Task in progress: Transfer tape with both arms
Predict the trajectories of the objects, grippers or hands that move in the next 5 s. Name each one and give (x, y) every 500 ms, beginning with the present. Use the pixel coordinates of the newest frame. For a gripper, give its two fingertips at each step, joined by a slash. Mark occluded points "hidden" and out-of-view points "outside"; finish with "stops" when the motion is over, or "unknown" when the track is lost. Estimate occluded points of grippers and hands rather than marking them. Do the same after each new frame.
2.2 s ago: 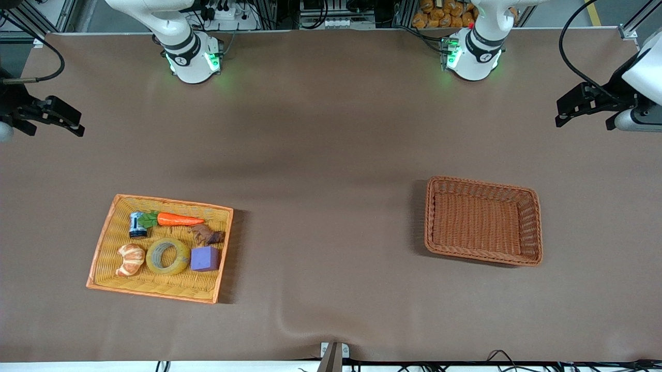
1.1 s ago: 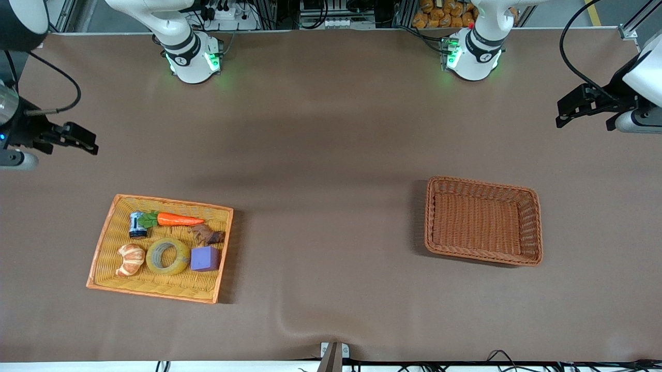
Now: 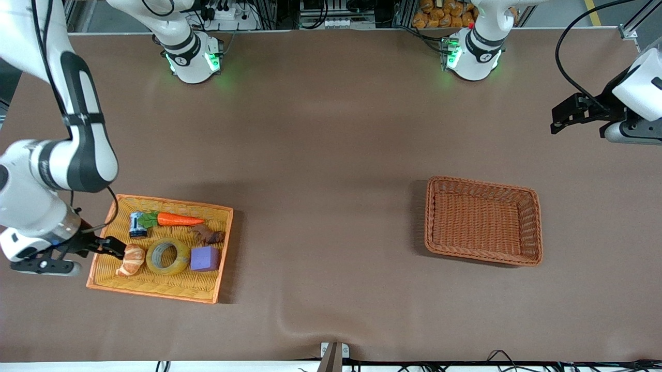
yellow tape roll: (168, 256) (168, 256) (168, 256) (168, 256) (163, 264) (154, 273) (130, 269) (138, 253) (205, 233) (273, 213) (319, 202)
robot's left gripper: (554, 130)/(599, 133) (550, 133)/(594, 136) (537, 138)/(580, 142) (535, 137)/(578, 142) (548, 137)/(592, 140) (567, 132)/(611, 133) (568, 128)/(613, 129) stops
robot's right gripper: (88, 256)/(121, 258) (123, 244)/(151, 250) (147, 234)/(166, 251) (153, 237)/(171, 252) (159, 248)/(164, 251) (134, 265)/(140, 268) (109, 264)/(116, 267) (113, 250)/(121, 252) (212, 229)/(219, 228) (271, 206)/(278, 205) (300, 206)/(307, 205)

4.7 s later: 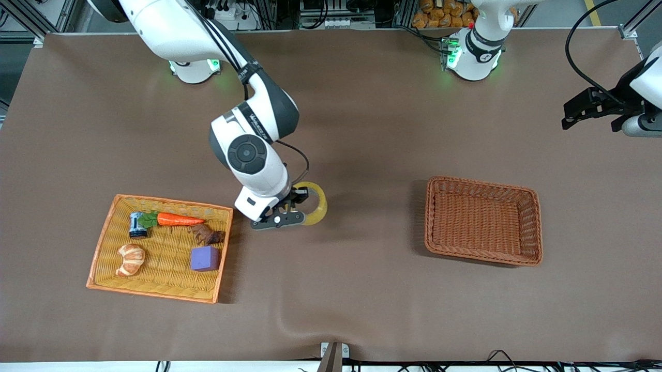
yellow tape roll: (306, 204) (331, 201) (338, 198) (346, 196) (352, 197) (353, 197) (353, 197) (353, 197) (353, 197) (353, 197) (373, 204)
robot's left gripper: (565, 126)/(611, 127) (568, 121)/(614, 123) (567, 120)/(613, 122) (547, 133)/(590, 135) (441, 181)/(476, 177) (395, 199)/(426, 194) (370, 199)/(399, 196) (357, 196)/(384, 193) (355, 192)/(378, 190) (357, 197)/(372, 195) (378, 202)/(385, 201)
robot's right gripper: (286, 206)/(293, 205) (312, 201)/(319, 200) (320, 196)/(327, 196) (328, 194)/(335, 194) (335, 195)/(341, 195) (324, 201)/(347, 204) (277, 207)/(308, 208) (197, 205)/(231, 200) (117, 179)/(154, 171) (61, 165)/(101, 162) (42, 148)/(83, 150)

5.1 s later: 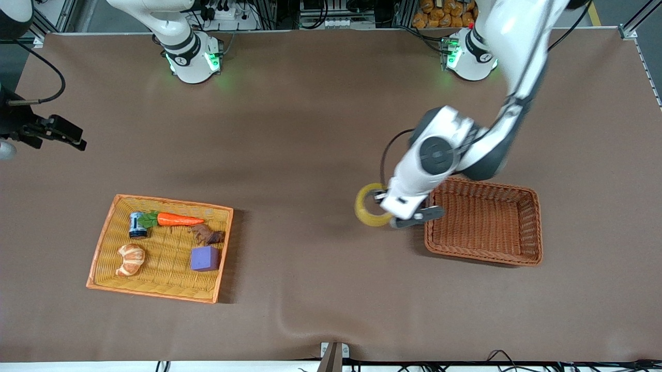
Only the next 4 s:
yellow tape roll: (375, 205) (408, 207) (441, 209) (461, 210) stops
robot's left gripper: (386, 201)/(393, 200) (466, 199)/(473, 196) (469, 203)/(475, 199) (467, 208)/(482, 199) (505, 196)/(534, 179) (546, 171)/(587, 164) (575, 161)/(621, 158) (584, 153)/(632, 151) (571, 142)/(614, 141)
robot's right gripper: (42, 147)/(83, 148) (41, 137)/(82, 139) (40, 130)/(81, 132) (38, 129)/(80, 130) (37, 130)/(78, 131) stops

